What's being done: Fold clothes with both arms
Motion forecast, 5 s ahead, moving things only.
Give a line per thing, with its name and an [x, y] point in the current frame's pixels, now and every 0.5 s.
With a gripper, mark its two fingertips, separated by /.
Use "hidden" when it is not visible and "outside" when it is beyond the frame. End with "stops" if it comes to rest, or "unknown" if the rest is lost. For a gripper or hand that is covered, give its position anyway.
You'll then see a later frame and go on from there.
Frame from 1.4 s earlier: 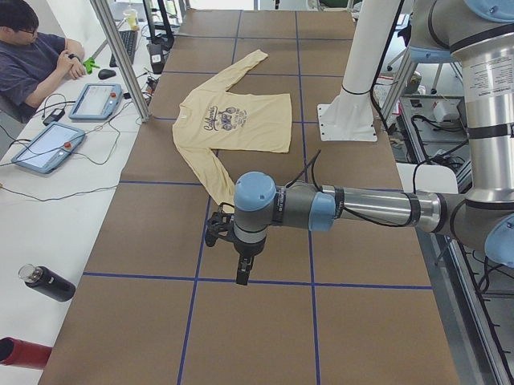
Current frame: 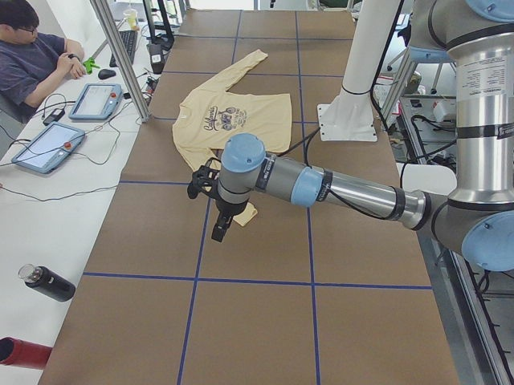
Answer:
robot's left gripper: [219, 237]/[232, 211] [196, 205]/[214, 184] [177, 193]/[199, 175] [177, 192]/[199, 174] [178, 193]/[199, 175] [178, 194]/[200, 176] [178, 195]/[200, 177] [178, 195]/[200, 177] [180, 197]/[201, 179] stops
robot's right gripper: [272, 9]/[269, 1] [262, 5]/outside [260, 5]/outside [259, 15]/[256, 8] [256, 39]/[256, 32] [257, 50]/[256, 44] [258, 53]/[257, 48] [258, 54]/[257, 49] [258, 54]/[258, 51] [257, 52]/[257, 52] [245, 45]/[245, 45]

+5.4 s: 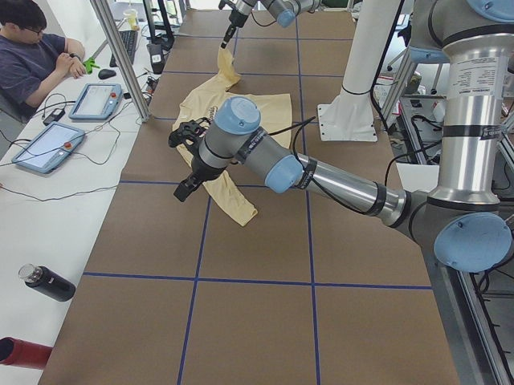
robot's left gripper: [181, 198]/[203, 180] [181, 199]/[203, 181] [181, 201]/[203, 182] [181, 201]/[202, 183] [181, 198]/[203, 180] [199, 191]/[220, 176] [216, 193]/[233, 177] [222, 205]/[234, 188] [231, 212]/[241, 195] [242, 211]/[250, 199] [247, 214]/[254, 203]
robot's right gripper: [223, 48]/[223, 48] [199, 70]/[199, 70] [192, 96]/[193, 96] [190, 104]/[195, 100] [188, 96]/[200, 86] [203, 77]/[210, 67] [227, 51]/[228, 41] [244, 37]/[242, 30] [251, 32]/[249, 26] stops

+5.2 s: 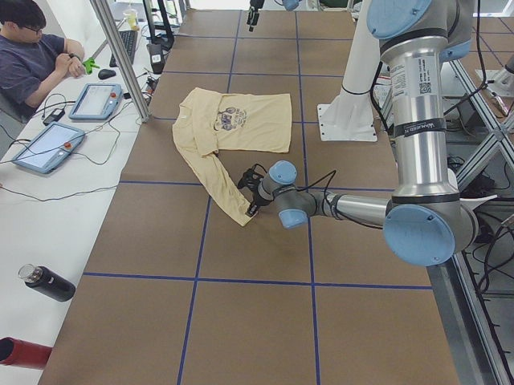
yellow long-sleeve shirt: [226, 135] [226, 134] [226, 133] [227, 130] [228, 125] [229, 124] stops
robot's left gripper: [247, 214]/[254, 204] [250, 210]/[251, 209] [249, 195]/[249, 195] [230, 148]/[230, 148] [214, 97]/[214, 97] [198, 78]/[198, 77] [206, 67]/[206, 62] [210, 73]/[214, 60] [224, 109]/[231, 96] [250, 139]/[257, 125] [280, 152]/[281, 136]
robot's right gripper: [251, 32]/[249, 26] [251, 32]/[249, 26] [251, 32]/[249, 26] [251, 32]/[249, 26] [251, 32]/[248, 26] [250, 32]/[248, 26] [250, 32]/[248, 26] [247, 33]/[246, 27] [250, 45]/[249, 40] [265, 65]/[266, 59] [278, 79]/[280, 72]

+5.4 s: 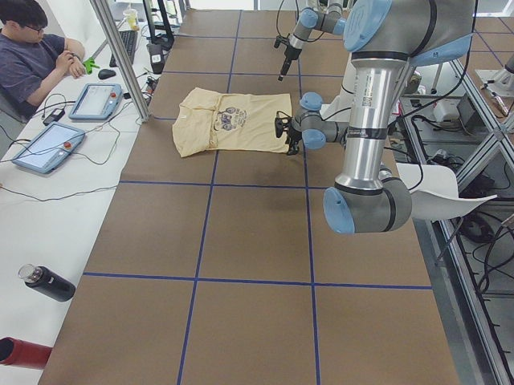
yellow long-sleeve shirt: [230, 122] [230, 122] [230, 122] [230, 122] [230, 122] [230, 122] [230, 122] [230, 122] [230, 122] [230, 118] [252, 116]
robot's left gripper: [288, 155]/[287, 143] [289, 153]/[288, 148] [289, 154]/[288, 150] [288, 151]/[288, 151] [287, 150]/[287, 150] [288, 149]/[288, 149] [288, 148]/[288, 148] [288, 148]/[288, 148] [288, 148]/[288, 148] [292, 133]/[292, 132] [316, 103]/[316, 103]
robot's right gripper: [280, 81]/[282, 73] [280, 81]/[282, 74] [280, 82]/[283, 74] [281, 82]/[283, 75] [281, 84]/[283, 77] [284, 93]/[286, 86] [287, 97]/[288, 92] [288, 98]/[289, 94] [288, 97]/[288, 97] [289, 88]/[289, 88] [307, 65]/[307, 65]

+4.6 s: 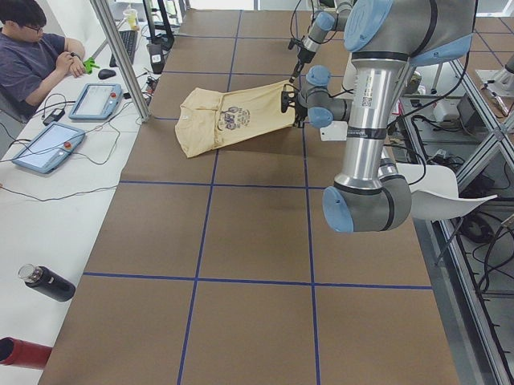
yellow long-sleeve shirt: [230, 117] [258, 116] [253, 120] [247, 123] [243, 123] [238, 123] stops
robot's left gripper: [295, 126]/[295, 125] [319, 102]/[319, 102] [298, 117]/[298, 117] [263, 117]/[263, 117] [232, 117]/[232, 117] [217, 138]/[217, 138] [214, 139]/[216, 134] [231, 143]/[237, 128] [255, 150]/[259, 135] [260, 151]/[262, 143] [262, 146]/[262, 145]
robot's right gripper: [291, 83]/[291, 83] [309, 63]/[309, 63] [288, 74]/[288, 74] [257, 70]/[257, 70] [239, 68]/[240, 68] [229, 78]/[229, 78] [223, 81]/[224, 78] [225, 73]/[227, 65] [229, 70]/[230, 62] stops

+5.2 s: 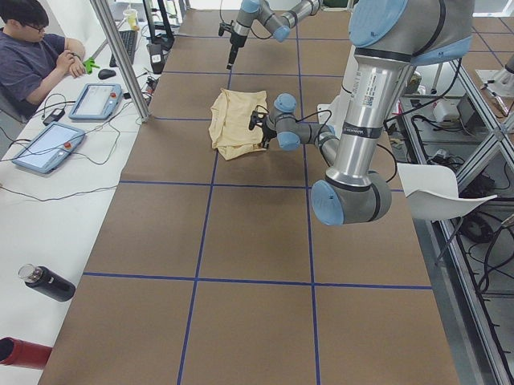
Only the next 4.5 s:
yellow long-sleeve shirt: [238, 124] [231, 128] [222, 134] [206, 142] [202, 144] stops
robot's left gripper: [262, 146]/[262, 146] [246, 150]/[246, 150] [194, 153]/[194, 153] [157, 146]/[158, 146] [158, 153]/[168, 144] [161, 155]/[174, 144] stops
robot's right gripper: [229, 69]/[231, 62] [229, 70]/[231, 62] [230, 71]/[231, 63] [230, 72]/[232, 64] [228, 84]/[232, 76] [220, 108]/[226, 101] [221, 117]/[225, 113] [220, 119]/[223, 115] [220, 120]/[222, 117] [221, 120]/[221, 119]

